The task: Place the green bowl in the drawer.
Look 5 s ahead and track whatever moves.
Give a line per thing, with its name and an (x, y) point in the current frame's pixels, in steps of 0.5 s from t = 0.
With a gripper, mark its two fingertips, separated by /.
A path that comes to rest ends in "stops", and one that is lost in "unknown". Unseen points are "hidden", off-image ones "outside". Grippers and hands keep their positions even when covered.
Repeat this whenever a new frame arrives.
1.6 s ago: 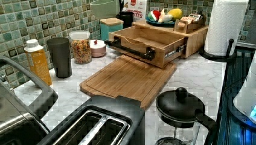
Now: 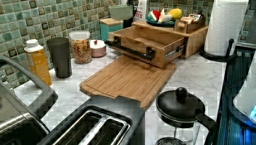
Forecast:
green bowl: (121, 12) (135, 11) (138, 11) (138, 16) (140, 24) (144, 34) (148, 43) stops
robot gripper: (132, 11)/(134, 12) (143, 11)/(146, 12) (146, 12)/(149, 13) (145, 18)/(148, 19) (147, 27)/(149, 28) (151, 38)/(153, 39) (156, 46)/(158, 47) (153, 45)/(161, 47) (150, 44)/(162, 47) stops

